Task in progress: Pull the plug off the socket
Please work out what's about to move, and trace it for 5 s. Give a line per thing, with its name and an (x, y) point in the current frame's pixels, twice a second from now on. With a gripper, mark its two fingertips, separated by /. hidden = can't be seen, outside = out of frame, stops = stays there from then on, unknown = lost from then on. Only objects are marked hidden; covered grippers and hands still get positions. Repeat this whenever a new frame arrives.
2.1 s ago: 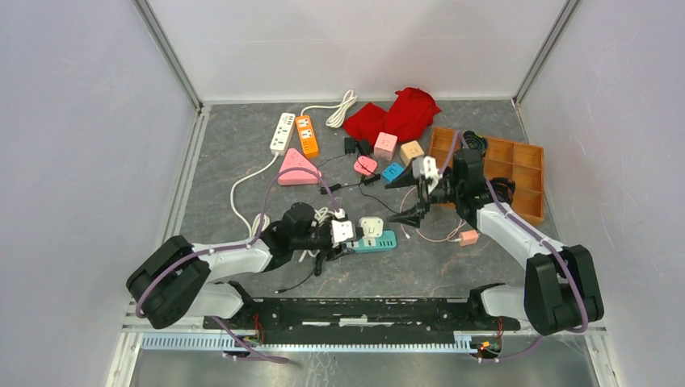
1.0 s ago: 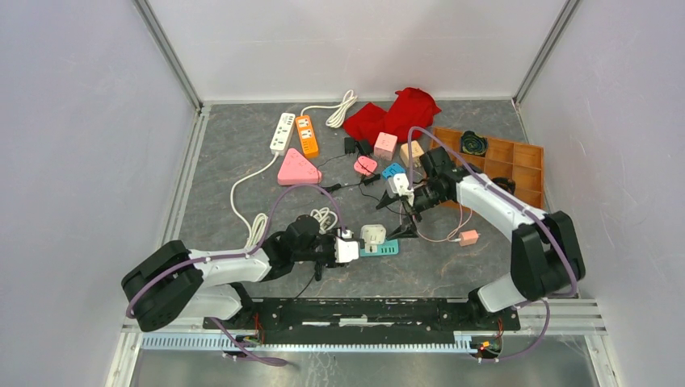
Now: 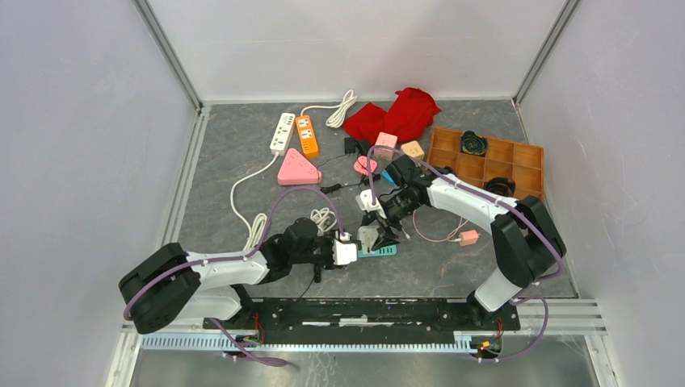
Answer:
white square plug: (369, 235) (368, 236) (369, 236) (370, 235) (373, 226) (376, 214) (386, 197) (391, 193) (396, 188) (394, 188) (390, 195)
robot's right gripper: (372, 249)/(362, 227) (368, 240)/(365, 232) (368, 238)/(366, 234) (369, 237)/(367, 233) (372, 226)/(371, 222) (376, 214)/(375, 210) (388, 196)/(388, 192) (398, 178)/(401, 175) (396, 186)/(399, 183) (390, 188)/(401, 179) (393, 180)/(406, 161)

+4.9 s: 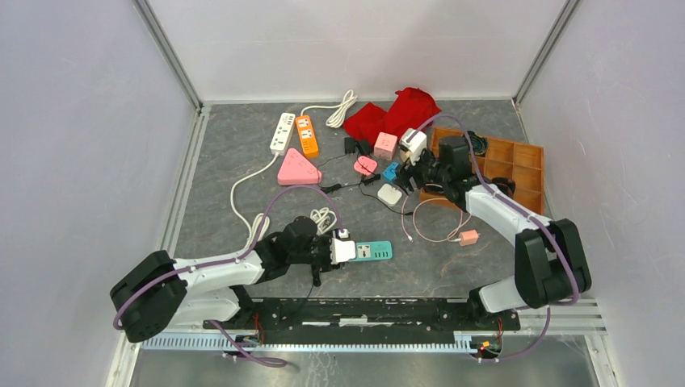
teal power strip: (366, 251) (366, 251) (366, 250) (366, 246) (367, 239) stops
robot's left gripper: (347, 244)/(348, 262) (347, 244)/(348, 262) (345, 243)/(347, 261) (345, 240)/(349, 256) (346, 237)/(352, 253) (349, 238)/(354, 254) (348, 235)/(354, 251) (345, 222)/(356, 252) (330, 216)/(344, 242) (342, 212)/(356, 228) (343, 212)/(357, 224)
robot's right gripper: (393, 180)/(408, 161) (387, 210)/(389, 185) (380, 233)/(372, 206) (383, 238)/(376, 206) (377, 246)/(367, 215) (374, 254)/(363, 230) (371, 247)/(364, 230) stops

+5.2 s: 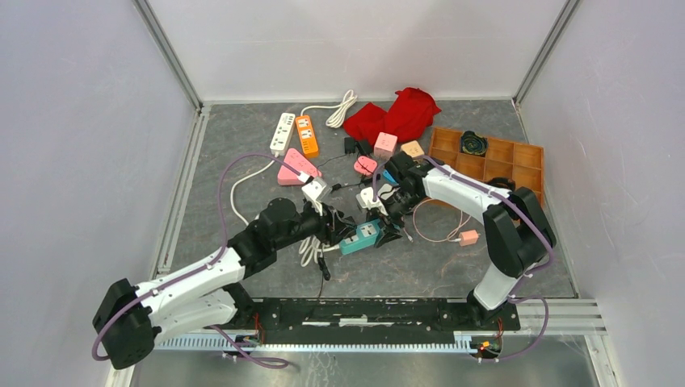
teal power strip: (363, 236) (363, 236) (363, 236) (361, 235) (362, 231) (365, 225) (366, 219) (367, 216) stops
black power adapter with cable: (348, 227) (348, 225) (347, 223) (345, 217) (338, 210) (327, 202) (316, 190) (302, 163) (294, 132) (301, 119) (310, 112)
robot's left gripper: (344, 214)/(356, 225) (346, 216)/(356, 226) (347, 219)/(352, 224) (348, 211)/(352, 217) (341, 202)/(346, 208) (330, 197)/(335, 203) (313, 183)/(319, 188) (307, 158)/(314, 161) (292, 123)/(299, 124) (298, 114)/(305, 114) (308, 108)/(314, 108)
robot's right gripper: (375, 245)/(366, 230) (375, 245)/(366, 230) (374, 244)/(365, 229) (374, 244)/(365, 230) (374, 244)/(366, 230) (375, 234)/(369, 219) (377, 230)/(372, 216) (377, 226)/(373, 211) stops

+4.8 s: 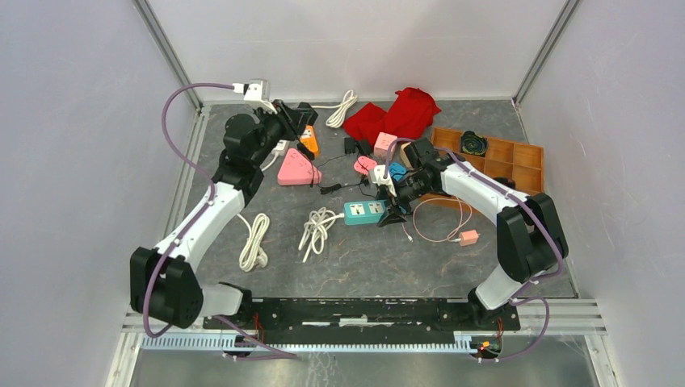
black power adapter with cable: (307, 113) (315, 111) (321, 120) (329, 134) (339, 139) stops
robot's left gripper: (304, 109)/(311, 110) (314, 102)/(319, 102) (321, 117)/(326, 116) (321, 132)/(329, 130) (306, 129)/(326, 123) (285, 123)/(308, 119) (304, 168)/(318, 170) (334, 196)/(347, 209) (345, 202)/(359, 217) (355, 207)/(368, 225) (357, 211)/(369, 229)

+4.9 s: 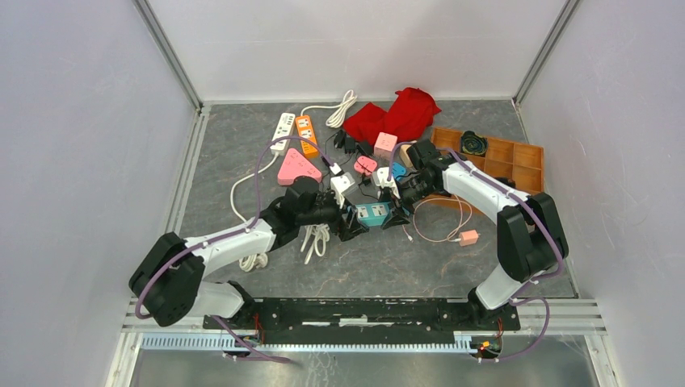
teal power strip: (370, 215) (370, 215) (370, 216) (370, 220) (357, 207) (330, 175) (303, 144) (275, 117) (245, 98) (224, 102) (231, 130)
robot's left gripper: (357, 211)/(369, 229) (359, 213)/(368, 227) (361, 214)/(368, 228) (358, 218)/(365, 233) (349, 218)/(357, 232) (324, 200)/(338, 211) (298, 168)/(316, 173) (260, 135)/(279, 134) (235, 117)/(253, 114) (212, 114)/(229, 112) (218, 141)/(234, 140)
robot's right gripper: (382, 226)/(377, 210) (382, 226)/(377, 210) (382, 227)/(377, 211) (383, 233)/(375, 209) (387, 230)/(377, 202) (392, 218)/(388, 188) stops

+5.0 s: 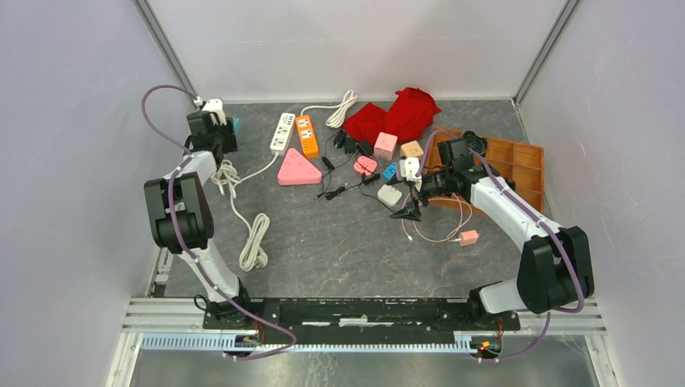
teal power strip: (231, 129) (237, 133) (240, 134) (259, 136) stops
robot's left gripper: (218, 141)/(234, 140) (229, 146)/(244, 145) (224, 145)/(249, 140) (218, 117)/(243, 109) (247, 100)/(275, 99) (261, 117)/(291, 126) (262, 165)/(289, 180) (271, 176)/(294, 185) (278, 175)/(303, 179) (284, 162)/(307, 168) (275, 182)/(297, 191)
robot's right gripper: (391, 215)/(388, 184) (391, 215)/(388, 184) (391, 215)/(388, 184) (391, 215)/(388, 184) (391, 215)/(388, 184) (397, 208)/(396, 176) (426, 182)/(439, 150) (436, 176)/(462, 149) (432, 182)/(454, 154) (448, 172)/(479, 149) (447, 171)/(478, 149)

